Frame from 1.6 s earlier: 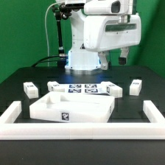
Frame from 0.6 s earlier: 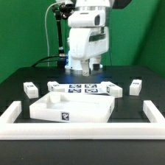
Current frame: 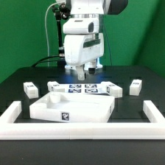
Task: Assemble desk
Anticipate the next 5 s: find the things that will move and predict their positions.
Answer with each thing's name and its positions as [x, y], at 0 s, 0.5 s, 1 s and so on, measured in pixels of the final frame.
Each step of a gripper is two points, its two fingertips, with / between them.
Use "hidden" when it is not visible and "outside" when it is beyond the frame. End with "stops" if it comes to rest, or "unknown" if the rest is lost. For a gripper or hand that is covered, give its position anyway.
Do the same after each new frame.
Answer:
white square tabletop: [73, 107] [71, 107] [70, 107] [68, 108] [69, 108] [87, 110] [100, 113] [104, 114] [111, 116] stops
robot gripper: [82, 80]/[92, 74] [83, 89]/[89, 84] [83, 97]/[87, 95] [83, 104]/[85, 103] [83, 104]/[85, 103] [95, 106]/[96, 104] [104, 107]/[103, 105] [106, 108]/[105, 106] [112, 110]/[111, 107] [112, 112]/[109, 103] [112, 114]/[109, 102]

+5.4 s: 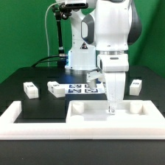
robot gripper: [112, 114]/[109, 102] [121, 96]/[127, 88] [121, 88]/[137, 83] [125, 79]/[148, 77] [122, 76]/[148, 76] [119, 76]/[144, 77] [123, 81]/[147, 82] [125, 83]/[149, 84] [126, 85]/[149, 86] [125, 88]/[148, 89] [128, 90]/[144, 90]

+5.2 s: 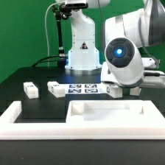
white table leg with tags: [136, 88] [135, 81] [135, 71] [129, 63] [131, 62] [135, 63] [136, 64] [139, 61] [146, 71] [146, 78] [146, 86]
robot gripper: [129, 90]/[141, 90] [129, 81]/[140, 81] [128, 70]/[141, 69] [122, 58]/[135, 57] [123, 54]/[137, 52] [126, 51]/[142, 49] [127, 50]/[144, 47] [130, 46]/[148, 43] [136, 55]/[155, 52] [137, 62]/[155, 60] [137, 69]/[155, 67]

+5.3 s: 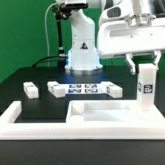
white table leg with tags: [146, 90] [148, 93] [147, 96] [146, 98] [146, 98] [145, 98] [145, 98] [145, 98] [146, 98] [145, 98] [147, 99]
robot gripper: [137, 74]/[155, 71] [139, 76]/[157, 74] [138, 79]/[156, 77] [136, 82]/[156, 79] [132, 83]/[159, 79] [129, 83]/[161, 79] [127, 83]/[159, 80] [128, 83]/[159, 81] [133, 83]/[156, 82] [135, 82]/[152, 84] [143, 82]/[151, 86]

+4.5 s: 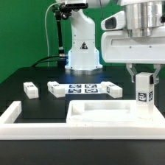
robot gripper: [135, 82]/[152, 84] [143, 82]/[151, 86] [140, 81]/[159, 87] [136, 82]/[164, 86] [132, 86]/[164, 85] [138, 86]/[159, 85] [138, 85]/[155, 86] [143, 84]/[154, 88] [140, 84]/[158, 88] [131, 86]/[162, 86] [131, 87]/[160, 85]

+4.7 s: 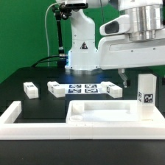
robot gripper: [128, 87]/[164, 85] [133, 87]/[157, 86] [135, 86]/[152, 87] [139, 85]/[149, 88] [138, 84]/[151, 90] [135, 84]/[154, 90] [134, 84]/[156, 90] [134, 85]/[164, 87] [130, 87]/[161, 86] [127, 89]/[159, 85] [132, 87]/[156, 86]

